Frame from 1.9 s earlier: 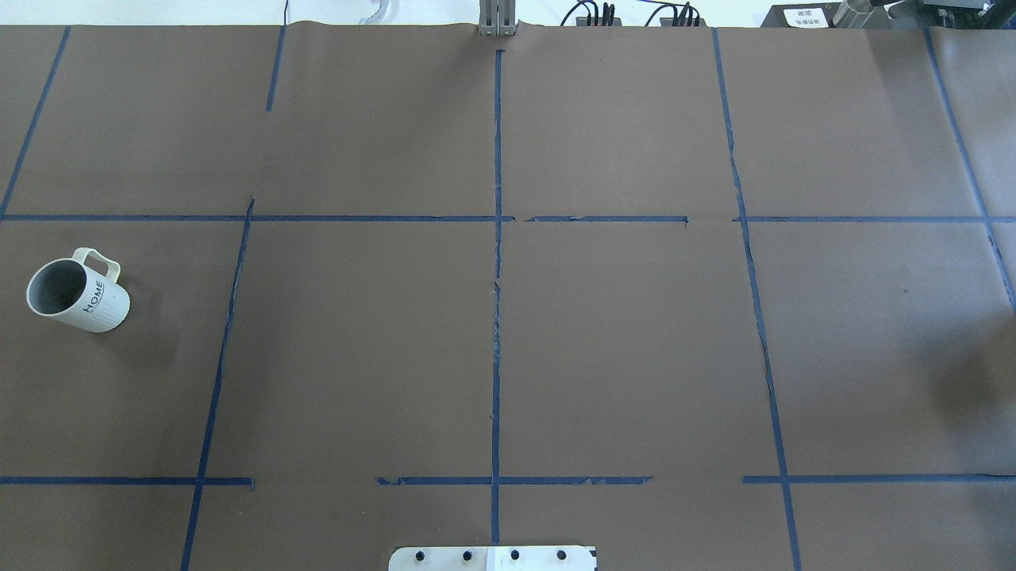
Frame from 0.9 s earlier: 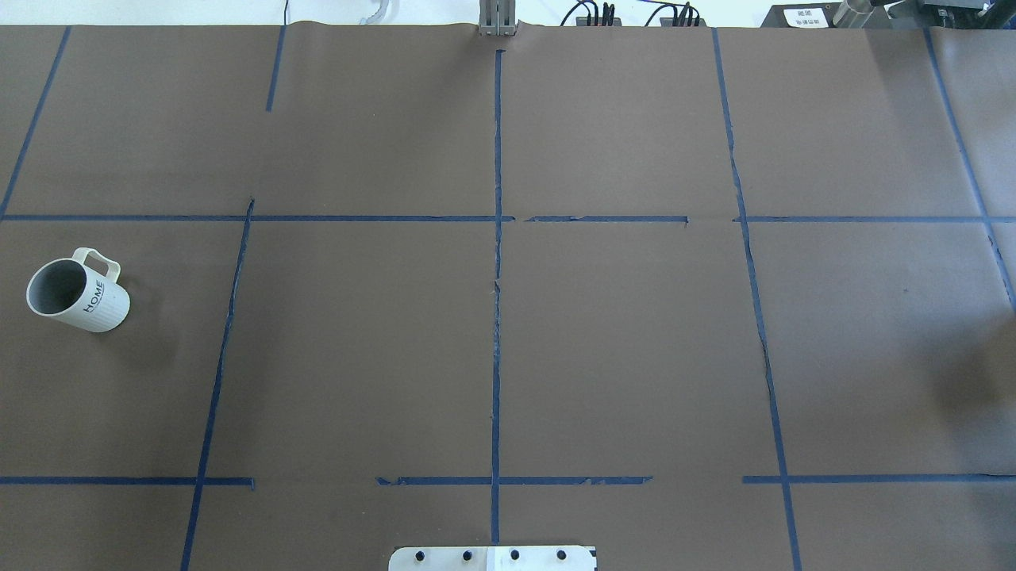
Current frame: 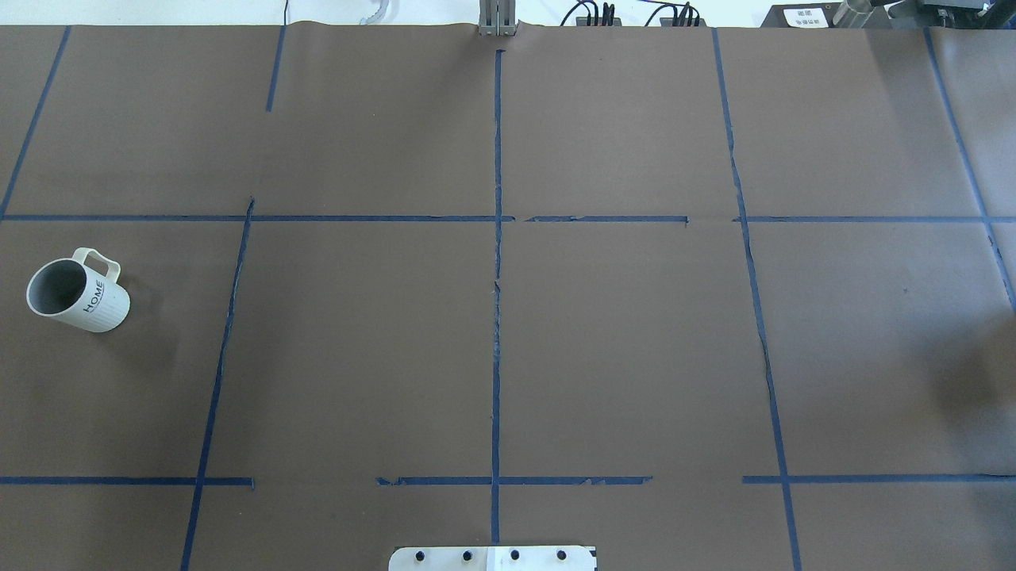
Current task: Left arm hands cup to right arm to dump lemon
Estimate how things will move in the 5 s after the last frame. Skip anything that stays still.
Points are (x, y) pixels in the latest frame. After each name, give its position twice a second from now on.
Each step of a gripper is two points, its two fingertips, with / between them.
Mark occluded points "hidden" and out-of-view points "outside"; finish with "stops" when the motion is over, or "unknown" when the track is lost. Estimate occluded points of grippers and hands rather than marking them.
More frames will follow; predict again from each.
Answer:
white mug: (79, 293) (79, 293) (79, 293) (79, 293) (84, 291) (101, 274) (179, 238) (291, 216) (386, 197) (458, 194) (500, 232)
robot's left gripper: outside outside outside/(7, 272) outside/(40, 288) (22, 289)/(57, 291) (59, 273)/(61, 273) (133, 222)/(136, 221) (257, 218)/(260, 217) (354, 204)/(357, 203) (426, 203)/(429, 201) (472, 245)/(475, 243)
robot's right gripper: outside outside outside outside outside outside (966, 275)/(1014, 256) (811, 247)/(862, 231) (668, 260)/(725, 238) (554, 301)/(618, 269) (506, 297)/(575, 261)

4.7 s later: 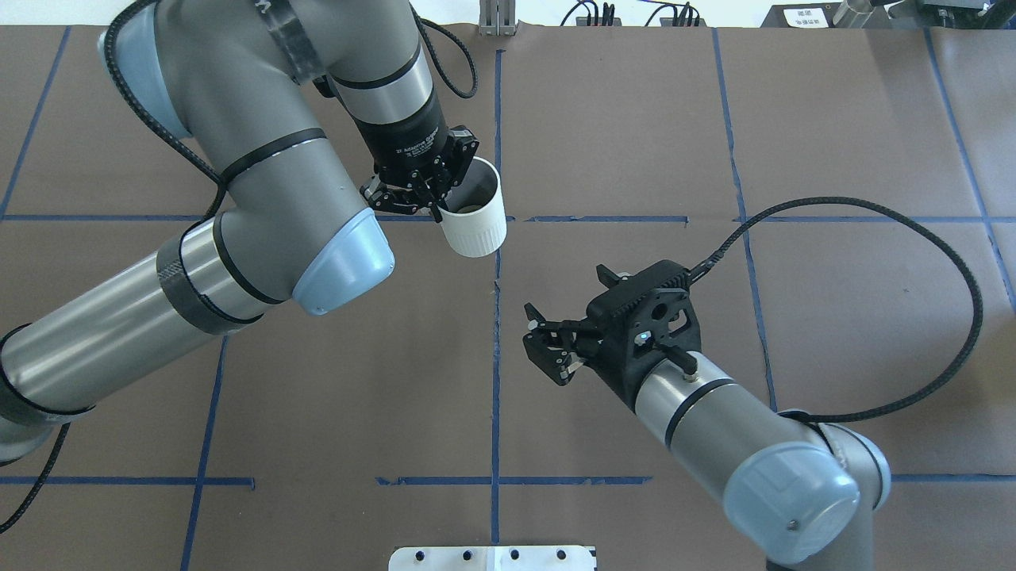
white mug: (472, 206) (512, 243) (527, 255) (529, 257) (532, 259) (541, 259) (562, 256) (620, 252) (753, 251) (882, 262) hidden
lemon: hidden hidden hidden hidden hidden (542, 273) (563, 270) (616, 266) hidden hidden hidden
robot's left gripper: (440, 217)/(442, 215) (481, 254)/(484, 252) (492, 265)/(495, 263) (492, 267)/(495, 265) (496, 272)/(499, 270) (497, 280)/(506, 275) (468, 292)/(526, 257) (435, 291)/(512, 243) (416, 297)/(492, 250) (410, 299)/(484, 254) (409, 300)/(483, 255)
robot's right gripper: (529, 303)/(595, 268) (502, 295)/(571, 259) (493, 293)/(561, 258) (495, 288)/(563, 253) (498, 284)/(564, 251) (503, 283)/(563, 251) (505, 284)/(566, 252) (589, 276)/(652, 249) (713, 273)/(773, 256) (836, 282)/(886, 269) (945, 302)/(979, 294)

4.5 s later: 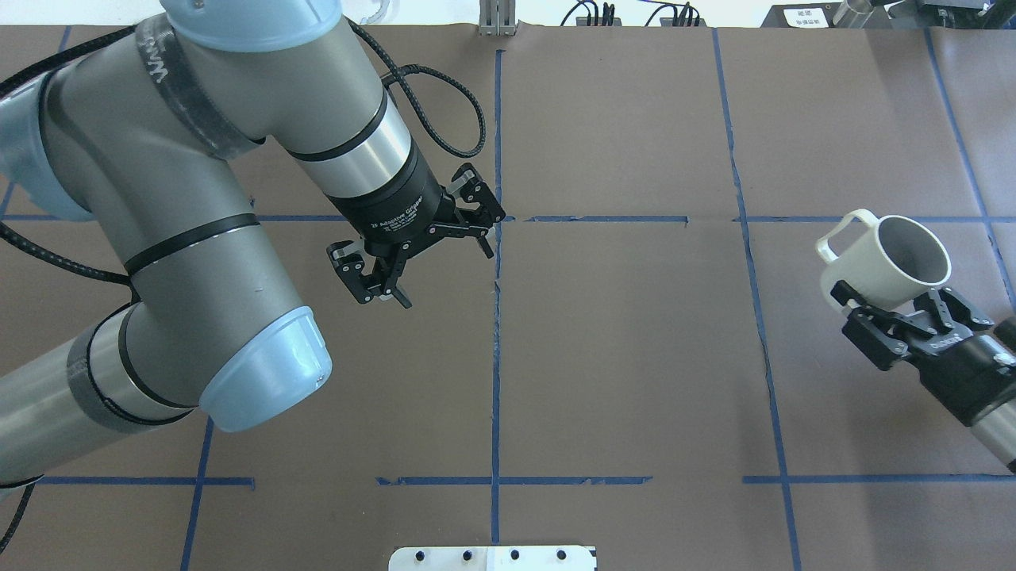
robot's left gripper: (410, 299)/(484, 254) (409, 300)/(483, 255) (409, 297)/(482, 252) (409, 296)/(483, 251) (409, 296)/(482, 251) (409, 296)/(482, 252) (408, 293)/(481, 248) (405, 286)/(477, 242) (404, 280)/(476, 236) (401, 271)/(473, 227) (401, 269)/(474, 224)
robot's right gripper: (837, 283)/(888, 270) (946, 303)/(981, 294) outside outside outside outside outside outside outside outside outside

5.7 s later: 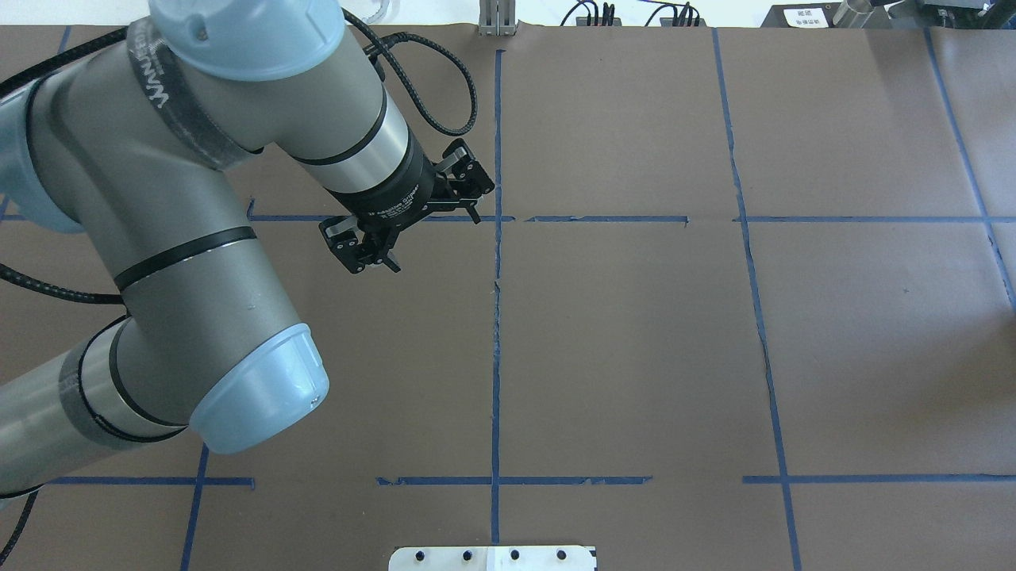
white mug: hidden hidden hidden (938, 181) (789, 155) (661, 151) (580, 165) (527, 171) (513, 170) stops
robot's left gripper: (398, 262)/(470, 218) (394, 263)/(466, 219) (387, 264)/(459, 220) (375, 268)/(447, 225) (369, 262)/(441, 220) (355, 239)/(427, 200) (360, 204)/(429, 165) (405, 181)/(474, 142) (431, 166)/(499, 135) (436, 170)/(499, 146) (445, 173)/(501, 153)
robot's right gripper: outside outside outside/(1010, 239) (918, 173)/(904, 202) (755, 151)/(787, 163) (619, 164)/(670, 163) (537, 183)/(595, 178) (491, 182)/(550, 177) (481, 181)/(539, 175) stops

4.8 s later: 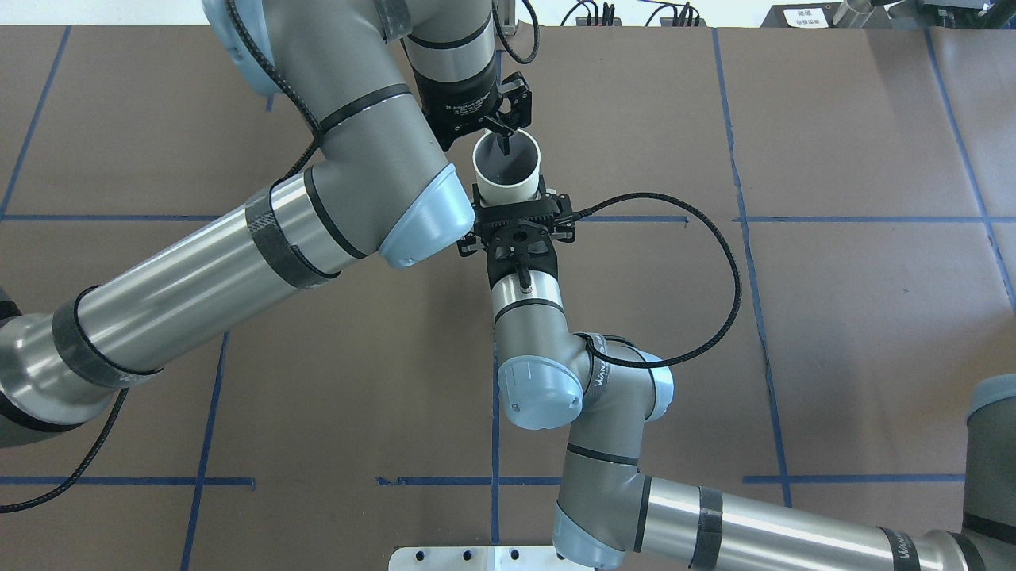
white mug: (506, 168) (505, 168) (505, 168) (507, 167) (509, 168) (494, 149) (389, 184) (258, 236) (139, 282) (90, 293) (62, 299)
robot's left gripper: (442, 173)/(500, 151) (448, 176)/(501, 157) (460, 176)/(493, 164) (475, 171)/(478, 170) (476, 169)/(480, 168) (468, 149)/(471, 148) (365, 171)/(368, 170) (210, 230)/(214, 230) (86, 287)/(89, 287) (19, 302)/(22, 302) (16, 295)/(19, 295)
robot's right gripper: (477, 178)/(536, 172) (476, 177)/(535, 170) (476, 177)/(535, 170) (476, 179)/(540, 172) (481, 196)/(545, 187) (488, 211)/(550, 202) (512, 222)/(573, 206) (605, 243)/(664, 224) (722, 230)/(780, 211) (826, 209)/(882, 191) (855, 204)/(912, 185)

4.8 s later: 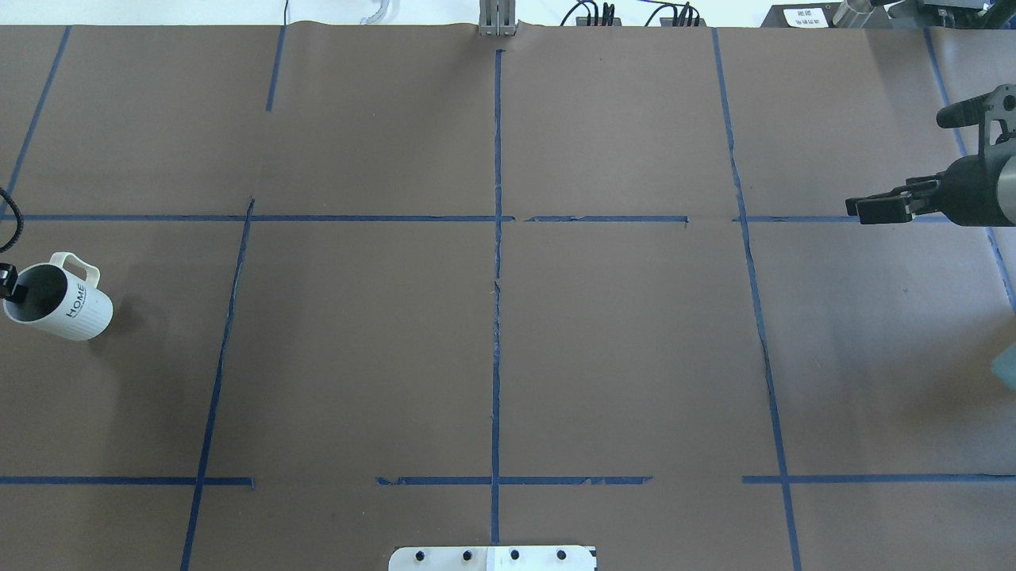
robot's left gripper: (15, 296)/(19, 296) (18, 295)/(21, 295) (26, 290)/(29, 290) (28, 290)/(35, 291) outside/(36, 267) outside outside outside outside outside outside
robot's right gripper: (851, 205)/(907, 186) (860, 202)/(916, 183) (866, 199)/(921, 181) (866, 197)/(922, 179) (911, 209)/(965, 195) (1008, 263)/outside outside outside outside outside outside

